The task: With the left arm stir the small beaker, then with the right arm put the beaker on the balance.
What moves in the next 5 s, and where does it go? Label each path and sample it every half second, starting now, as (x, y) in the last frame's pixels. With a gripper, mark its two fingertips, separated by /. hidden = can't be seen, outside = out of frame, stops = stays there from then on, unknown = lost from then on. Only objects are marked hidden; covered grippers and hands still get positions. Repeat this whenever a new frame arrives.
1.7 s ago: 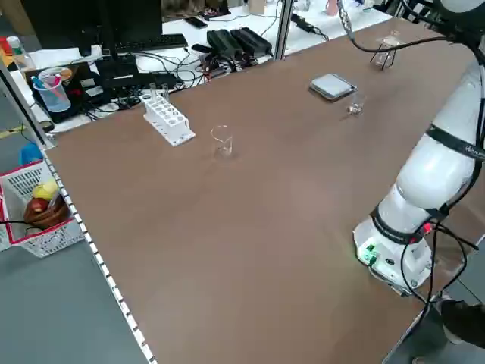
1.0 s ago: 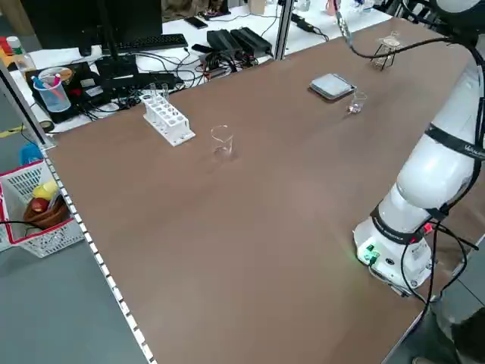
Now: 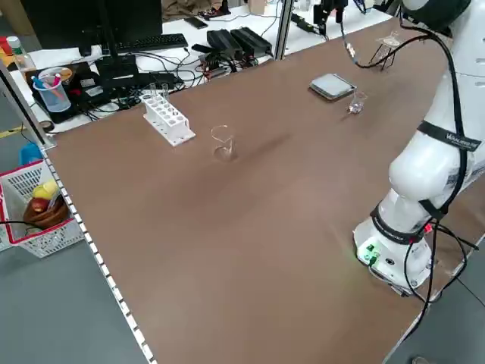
left gripper: (323, 35)/(339, 23) (333, 59)/(346, 47) (338, 75)/(351, 63) (341, 85)/(354, 74) (343, 93)/(357, 82) (346, 94)/(359, 85) (350, 95)/(360, 87) (352, 96)/(360, 90) (352, 96)/(358, 92) (353, 96)/(356, 94) (353, 96)/(355, 94)

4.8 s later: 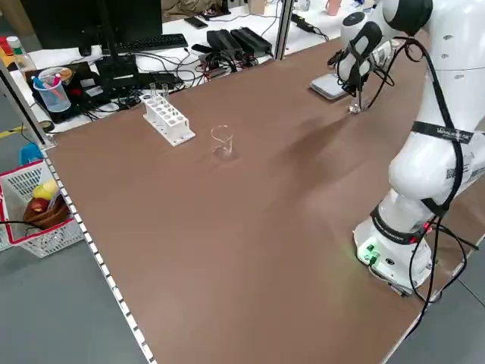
left gripper: (353, 96)/(355, 95) (353, 95)/(355, 93) (353, 94)/(355, 92) (354, 93)/(356, 92) (355, 93)/(357, 92) (356, 93)/(358, 91) (357, 92)/(359, 90) (357, 91)/(359, 90) (357, 90)/(359, 88) stops

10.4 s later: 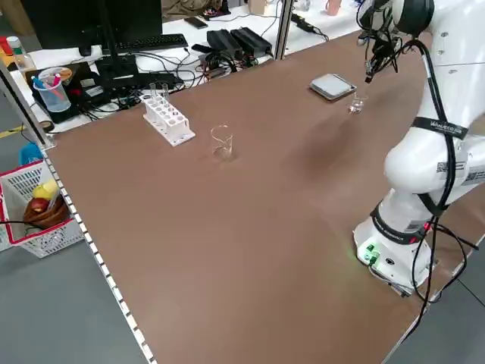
glass stirring rod: (362, 93) (363, 92) (363, 91) (363, 88) (364, 84) (368, 78) (347, 77) (310, 79) (273, 81) (240, 97) (226, 112)
left gripper: (367, 82)/(370, 83) (367, 81)/(370, 81) (367, 79)/(370, 80) (366, 77)/(369, 77) (368, 72)/(371, 73) (372, 67)/(375, 67) (350, 65)/(353, 66) (311, 67)/(314, 67) (272, 68)/(275, 68) (238, 83)/(241, 83) (223, 98)/(226, 98)

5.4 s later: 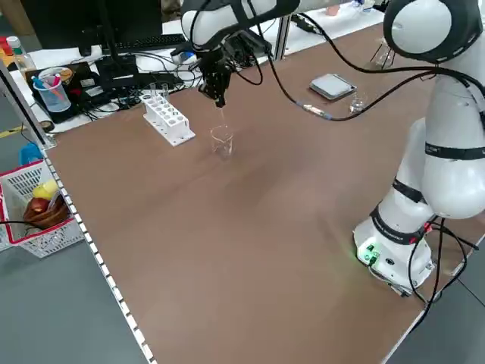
glass stirring rod: (224, 121) (223, 126) (222, 131) (221, 137) (220, 139) stops
left gripper: (219, 107)/(222, 106) (218, 113)/(221, 112) (216, 119)/(220, 118) (215, 125)/(219, 123) (213, 117)/(220, 114) (210, 101)/(223, 95) (207, 85)/(226, 77) (225, 59)/(246, 50) (248, 31)/(271, 23) (258, 20)/(281, 11) (258, 20)/(281, 11)
right gripper: outside outside outside (411, 28)/(426, 37) (402, 37)/(417, 46) (387, 51)/(402, 61) (371, 65)/(387, 76) (369, 77)/(385, 88) (370, 89)/(385, 99) (367, 94)/(383, 103) (363, 94)/(379, 104)

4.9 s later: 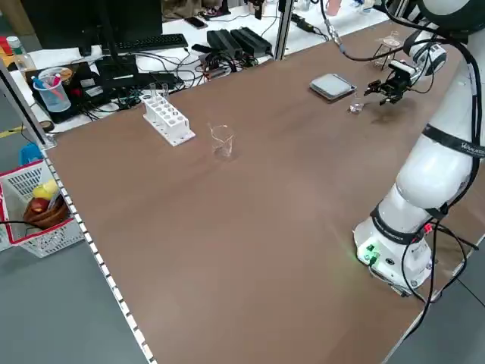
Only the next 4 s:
small glass beaker: (358, 103) (358, 103) (358, 103) (358, 103) (358, 103) (358, 103) (358, 103) (356, 90) (353, 76)
left gripper: (258, 20)/(282, 11) (256, 20)/(279, 12) (253, 20)/(277, 12) (251, 20)/(275, 12) (249, 21)/(273, 13) (247, 21)/(271, 13) stops
right gripper: (364, 94)/(380, 104) (361, 94)/(376, 105) (358, 95)/(373, 106) (356, 96)/(371, 106) (354, 96)/(368, 107) (352, 97)/(365, 107) (352, 99)/(362, 105) (350, 85)/(360, 92) (347, 71)/(357, 78)

